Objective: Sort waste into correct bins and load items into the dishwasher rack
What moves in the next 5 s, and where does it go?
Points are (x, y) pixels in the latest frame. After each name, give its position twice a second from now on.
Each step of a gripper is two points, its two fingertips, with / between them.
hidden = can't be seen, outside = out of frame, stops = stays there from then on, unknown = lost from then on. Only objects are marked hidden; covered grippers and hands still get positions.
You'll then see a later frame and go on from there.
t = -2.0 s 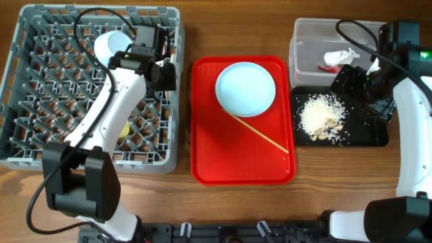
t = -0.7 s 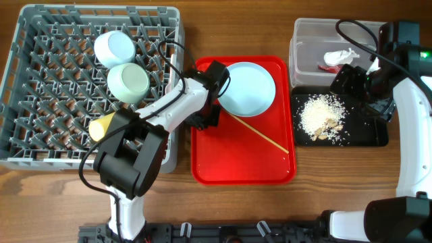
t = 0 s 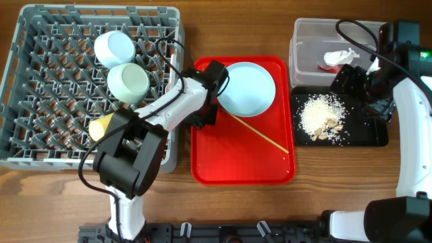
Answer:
wooden chopstick: (255, 130) (253, 131) (253, 131) (253, 131) (253, 131) (249, 135) (241, 142) (230, 133) (201, 108) (163, 84) (161, 85)
robot's left gripper: (197, 123)/(197, 123) (196, 123)/(196, 123) (205, 118)/(209, 118) (237, 126)/(253, 118) (239, 137)/(257, 125) (232, 145)/(241, 139) (235, 145)/(239, 143) (232, 143)/(232, 143) (190, 89)/(190, 89) (146, 63)/(146, 63) (154, 73)/(172, 74)

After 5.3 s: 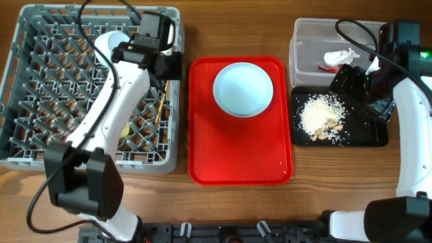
light blue plate: (243, 89) (243, 89) (242, 93) (225, 100) (229, 97) (175, 52) (171, 62) (170, 66) stops
robot's left gripper: (165, 68)/(183, 68) (242, 92)/(261, 102) (247, 118)/(253, 123) (248, 119)/(248, 119) (252, 106)/(252, 106) (200, 49)/(200, 49) (176, 49)/(176, 49) (146, 55)/(171, 46) (115, 100)/(147, 85) (123, 110)/(159, 103) (115, 128)/(153, 126)
robot's right gripper: (332, 91)/(366, 110) (332, 91)/(366, 110) (332, 91)/(366, 110) (332, 91)/(366, 110) (331, 91)/(365, 110) (331, 91)/(365, 110) (331, 91)/(365, 110) (321, 82)/(354, 97) (295, 66)/(328, 73) (305, 88)/(341, 94) (324, 114)/(365, 119)

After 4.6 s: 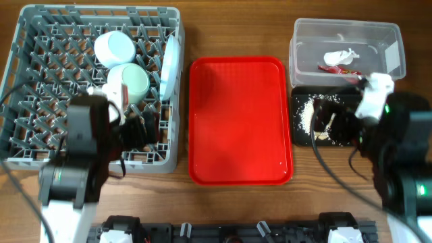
robot's left gripper: (121, 119)/(157, 115) (115, 128)/(153, 126) (116, 128)/(154, 126) (116, 128)/(154, 126) (116, 128)/(154, 127) (116, 128)/(154, 127) (111, 130)/(149, 128) (115, 121)/(151, 125) (124, 127)/(159, 132) stops
robot's right gripper: (316, 101)/(354, 105) (323, 113)/(363, 118) (326, 102)/(366, 107) (318, 117)/(357, 113) (304, 124)/(338, 123) stops

